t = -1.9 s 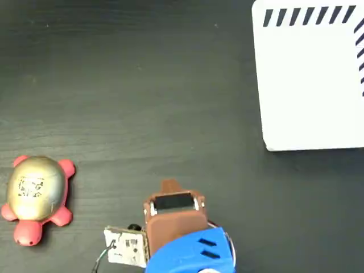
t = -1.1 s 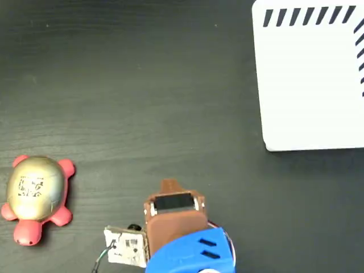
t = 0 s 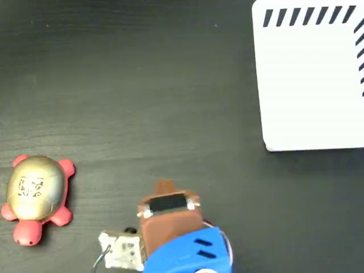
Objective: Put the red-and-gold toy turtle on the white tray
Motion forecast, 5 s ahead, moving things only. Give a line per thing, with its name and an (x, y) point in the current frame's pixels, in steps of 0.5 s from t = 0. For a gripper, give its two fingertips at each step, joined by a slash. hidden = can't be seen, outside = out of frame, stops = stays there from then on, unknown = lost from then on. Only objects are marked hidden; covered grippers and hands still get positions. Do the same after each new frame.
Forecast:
brown robot gripper: (164, 181)/(165, 185) (122, 166)/(124, 171) (75, 153)/(79, 157) (43, 155)/(48, 161) (17, 157)/(27, 168) (7, 158)/(29, 181) (7, 154)/(39, 187) (11, 155)/(51, 195) (16, 158)/(59, 200) (21, 160)/(66, 200) (24, 164)/(69, 202)

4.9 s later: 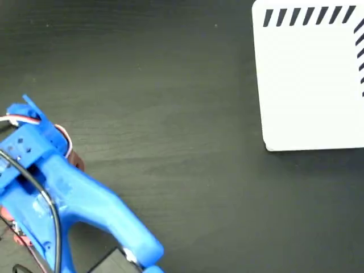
red-and-gold toy turtle: (38, 196) (41, 197) (45, 197) (52, 196) hidden hidden (195, 35) (272, 56) (328, 71) (327, 67) (327, 65)
brown robot gripper: (24, 163)/(69, 201) (26, 169)/(70, 203) (29, 174)/(69, 204) (31, 171)/(69, 200) (24, 152)/(61, 183) (91, 70)/(117, 113) (192, 7)/(201, 59) (277, 26)/(270, 78) (339, 39)/(320, 90) (337, 37)/(319, 87) (341, 29)/(319, 87)

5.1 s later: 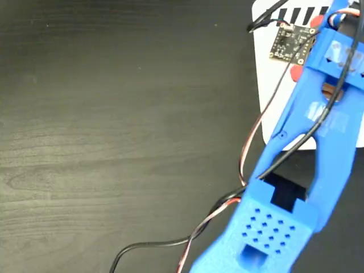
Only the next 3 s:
red-and-gold toy turtle: (328, 65) (318, 86) (316, 91) stops
brown robot gripper: (342, 27)/(319, 86) (347, 17)/(319, 86) (346, 9)/(319, 75) (334, 2)/(314, 43) outside (154, 129)/(155, 136) (161, 167)/(162, 172)

